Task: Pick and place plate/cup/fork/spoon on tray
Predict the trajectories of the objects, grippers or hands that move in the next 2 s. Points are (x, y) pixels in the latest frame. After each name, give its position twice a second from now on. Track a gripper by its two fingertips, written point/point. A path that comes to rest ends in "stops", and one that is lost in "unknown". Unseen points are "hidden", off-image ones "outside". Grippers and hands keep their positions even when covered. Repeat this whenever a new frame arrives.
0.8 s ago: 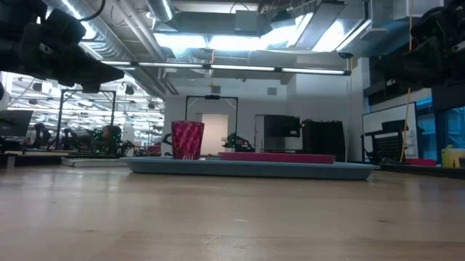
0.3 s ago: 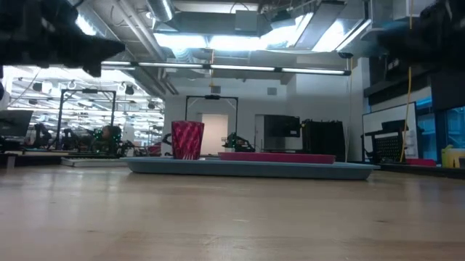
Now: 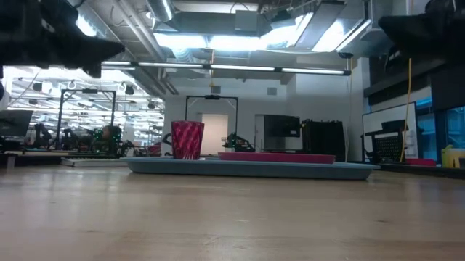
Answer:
robot's right gripper: (388, 19)/(386, 21) (383, 60)/(381, 61) stops

